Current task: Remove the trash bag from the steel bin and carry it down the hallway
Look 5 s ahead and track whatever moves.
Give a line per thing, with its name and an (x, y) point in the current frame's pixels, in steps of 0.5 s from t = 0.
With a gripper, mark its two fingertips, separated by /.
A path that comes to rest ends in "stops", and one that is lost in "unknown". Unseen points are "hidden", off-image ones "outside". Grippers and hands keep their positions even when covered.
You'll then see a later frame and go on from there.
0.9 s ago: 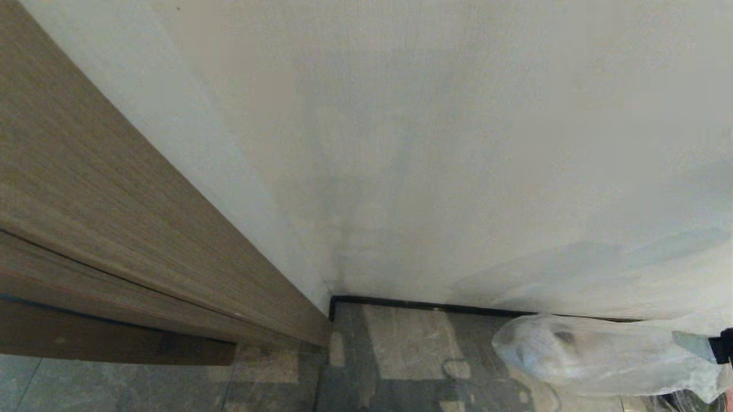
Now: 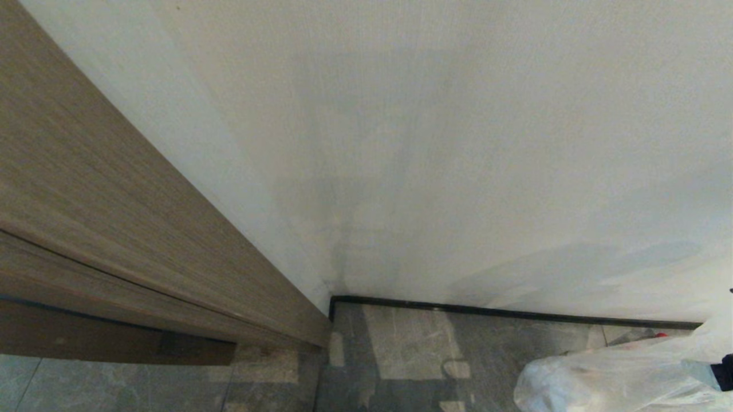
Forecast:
translucent white trash bag: (619, 382) (610, 379) (604, 381) stops
robot's right gripper: (671, 373)/outside (673, 359)/outside (682, 375)/outside (715, 367)/outside outside outside outside outside stops

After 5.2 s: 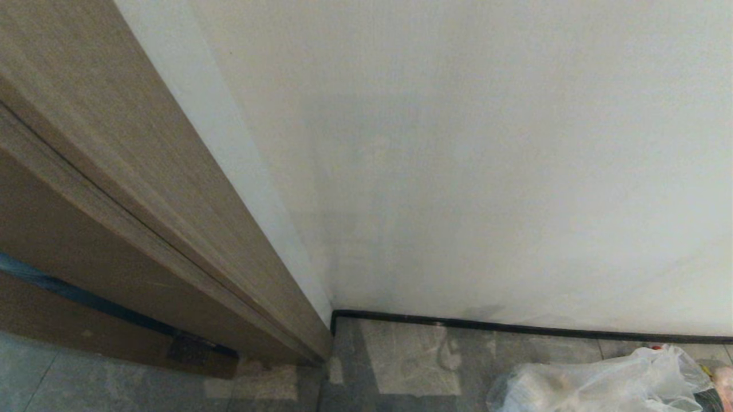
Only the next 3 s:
translucent white trash bag: (604, 390) (606, 397) (605, 399) (603, 401) (603, 404) stops

